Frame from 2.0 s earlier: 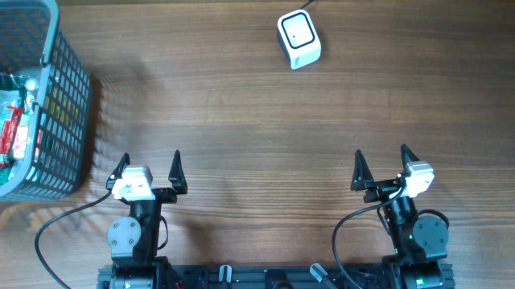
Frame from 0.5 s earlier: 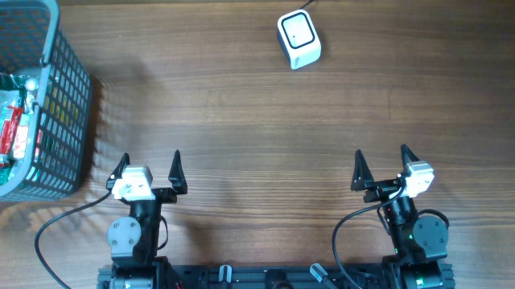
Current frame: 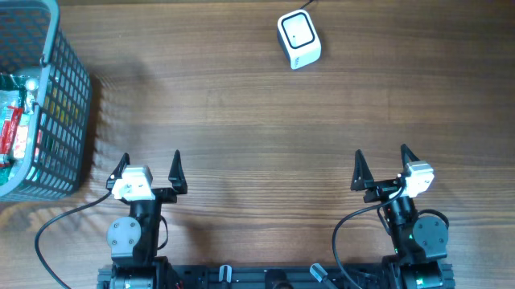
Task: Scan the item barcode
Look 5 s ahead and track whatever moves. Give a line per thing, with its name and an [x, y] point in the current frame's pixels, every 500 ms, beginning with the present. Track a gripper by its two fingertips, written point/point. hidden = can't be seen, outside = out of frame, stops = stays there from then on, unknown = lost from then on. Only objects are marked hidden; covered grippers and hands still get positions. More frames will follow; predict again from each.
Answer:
small yellow bottle with silver cap: [48, 100] [48, 100] [48, 100] hidden [48, 100] [48, 100] [48, 100] [48, 100] [48, 100] [48, 100] [38, 83]
robot's left gripper: [130, 155]/[173, 152] [114, 142]/[164, 142] [69, 125]/[136, 130] [78, 51]/[139, 54] outside/[31, 15] outside outside/[27, 85] [12, 103]/[43, 91] [29, 94]/[56, 85] [39, 93]/[51, 90] [17, 69]/[29, 65]

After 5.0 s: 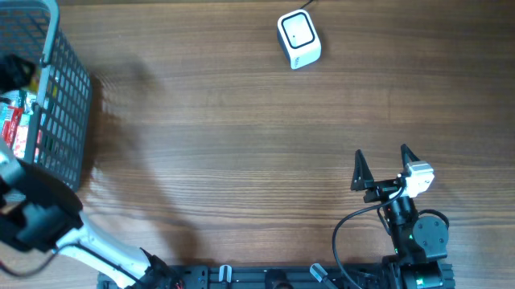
small yellow bottle with silver cap: [38, 83] hidden [110, 46] [247, 85] [298, 107] [318, 117] [318, 117] hidden [318, 117] stops
robot's left gripper: [17, 69]/[29, 65] outside [106, 47]/[120, 45] [255, 66]/[265, 66] [314, 87]/[325, 88] [320, 102]/[330, 102] [315, 108]/[329, 109] [306, 109]/[342, 116] outside outside/[7, 17] outside

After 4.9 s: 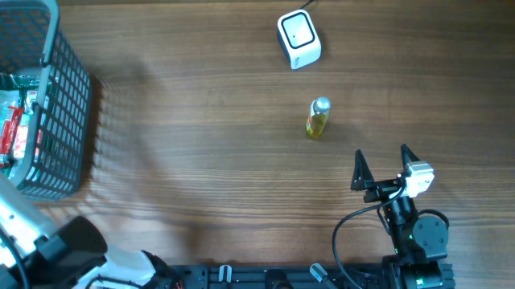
red tissue pack: [27, 142] [28, 143] [28, 143] hidden hidden hidden hidden [50, 47] [176, 68] hidden hidden
jar with green lid: [43, 147] [43, 147] [43, 147] [43, 147] [43, 147] [37, 146] hidden [66, 39] hidden hidden [277, 141]
robot's left gripper: outside outside/[25, 109] outside/[41, 126] [18, 155]/[54, 132] [35, 154]/[58, 139] [35, 148]/[53, 137] outside [21, 51]/[46, 40] [193, 88]/[214, 88] [257, 120]/[276, 121] [268, 132]/[287, 133]

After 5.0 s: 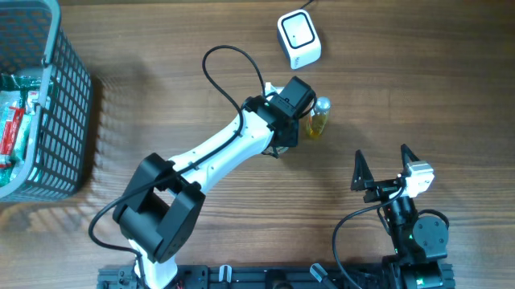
red tissue pack: hidden hidden [276, 129] [276, 129] [276, 129] [276, 129] [282, 132] [282, 132] [286, 132] [290, 132] [293, 132]
jar with green lid: [277, 141] [277, 142] [278, 142] [278, 142] [278, 142] [278, 142] [278, 142] [278, 142] [282, 143] [285, 143] [288, 144]
robot's left gripper: [268, 132]/[287, 133] [261, 133]/[297, 135] [253, 111]/[295, 113] [217, 104]/[224, 103] [233, 116]/[233, 116] [248, 123]/[249, 122] [261, 133]/[263, 133] [255, 134]/[257, 134] [261, 136]/[263, 135] [269, 141]/[271, 141] [272, 144]/[273, 144]

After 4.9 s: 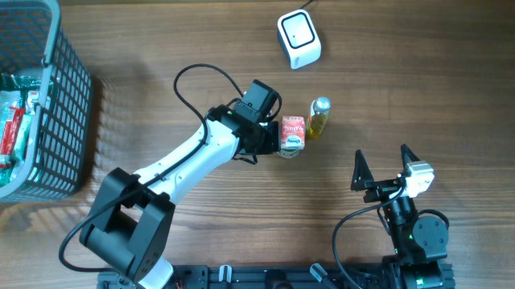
red stick sachet: [10, 136] [10, 136] [10, 136] [10, 136] [10, 136] [10, 136] [10, 136] [11, 136] [12, 136] [19, 135] [21, 134]
robot's left gripper: [272, 144]/[273, 144] [268, 132]/[270, 132] [268, 141]/[270, 141] [131, 12]/[178, 12] outside/[9, 32] outside outside/[35, 119] outside/[40, 131] outside/[40, 130] [17, 136]/[46, 135] [29, 134]/[41, 134]

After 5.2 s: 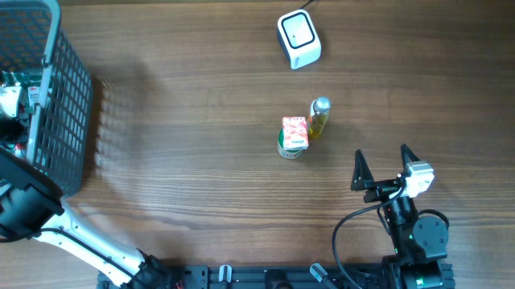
green 3M glove package: [19, 125] [6, 89] [0, 52] [105, 70] [180, 109] [213, 130] [215, 134] [214, 135] stops
red stick sachet: [21, 133] hidden hidden [127, 90] [184, 124] [220, 148] [231, 159] [240, 161] stops
pale green packet: hidden hidden hidden [122, 95] hidden hidden [213, 142] stops
robot's left gripper: [35, 132]/[36, 132] [26, 116]/[28, 115] outside [118, 67]/[121, 66] [200, 123]/[202, 123] [221, 133]/[225, 132] [204, 129]/[241, 128] [183, 111]/[222, 107] [199, 119]/[199, 119] [214, 135]/[214, 135] [211, 138]/[223, 136]

